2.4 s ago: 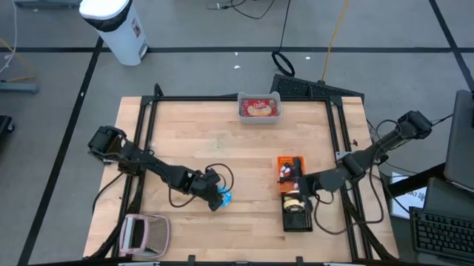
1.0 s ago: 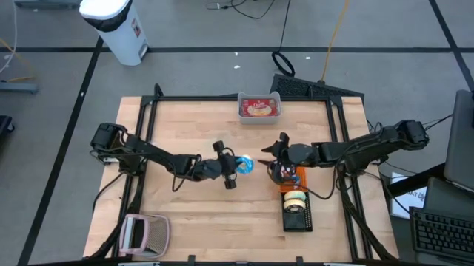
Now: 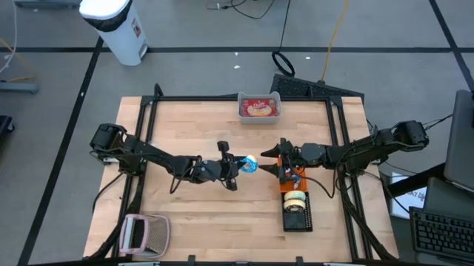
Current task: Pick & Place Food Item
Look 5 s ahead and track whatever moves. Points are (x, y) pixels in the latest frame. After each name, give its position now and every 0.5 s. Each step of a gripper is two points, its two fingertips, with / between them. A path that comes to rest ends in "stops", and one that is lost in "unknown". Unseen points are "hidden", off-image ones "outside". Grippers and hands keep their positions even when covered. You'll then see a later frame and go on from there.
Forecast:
blue frosted donut: (249, 164) (249, 164) (249, 163) (249, 163) (250, 164) (248, 165) (261, 185) (286, 206) (298, 220) (295, 223) (293, 219)
robot's left gripper: (247, 157)/(248, 160) (247, 156)/(248, 159) (247, 156)/(248, 159) (247, 157)/(248, 160) (247, 157)/(248, 161) (246, 152)/(252, 165) (243, 157)/(248, 174) stops
robot's right gripper: (258, 164)/(260, 153) (255, 165)/(256, 154) (252, 166)/(252, 157) (252, 163)/(252, 157) (252, 161)/(252, 159) (252, 161)/(252, 160) (256, 168)/(256, 167) (292, 206)/(292, 205) (302, 222)/(302, 221) (299, 226)/(298, 223) (296, 222)/(293, 213)

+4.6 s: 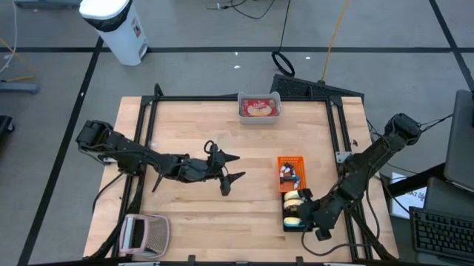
robot's left gripper: (240, 158)/(246, 172) (240, 158)/(245, 173) (240, 158)/(245, 173) (240, 158)/(245, 172) (240, 157)/(245, 173) (220, 147)/(223, 161) (199, 145)/(201, 158) (197, 146)/(199, 159) (198, 148)/(199, 163) stops
robot's right gripper: (299, 226)/(297, 222) (296, 222)/(293, 213) (297, 220)/(295, 211) (300, 218)/(296, 209) (321, 208)/(314, 198) (314, 174)/(311, 164) (318, 157)/(317, 148) (309, 154)/(309, 146) (303, 151)/(304, 143) (299, 145)/(300, 138) (298, 146)/(299, 139)

